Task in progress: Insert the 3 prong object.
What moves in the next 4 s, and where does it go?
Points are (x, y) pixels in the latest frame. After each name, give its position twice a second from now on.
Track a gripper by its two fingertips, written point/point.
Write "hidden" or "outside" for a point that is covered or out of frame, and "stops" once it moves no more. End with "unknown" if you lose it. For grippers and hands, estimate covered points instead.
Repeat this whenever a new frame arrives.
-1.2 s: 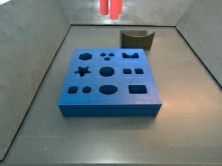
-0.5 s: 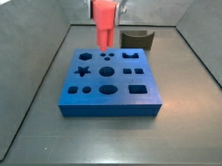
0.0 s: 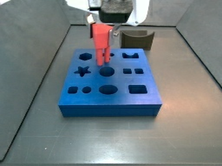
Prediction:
red three-prong peg: (102, 42) (105, 41) (107, 39) (108, 36) (108, 37) (109, 38) (109, 39) (102, 43) (100, 48)
blue block with shaped holes: (110, 82) (111, 82) (112, 82) (112, 81) (112, 81) (112, 81) (111, 82) (106, 82) (104, 84)
robot gripper: (92, 37)/(111, 45) (95, 36)/(113, 43) (98, 34)/(116, 41) (98, 31)/(118, 37) (97, 32)/(118, 37) (98, 34)/(119, 38) (97, 36)/(120, 39) (91, 43)/(112, 46) (90, 48)/(111, 51)

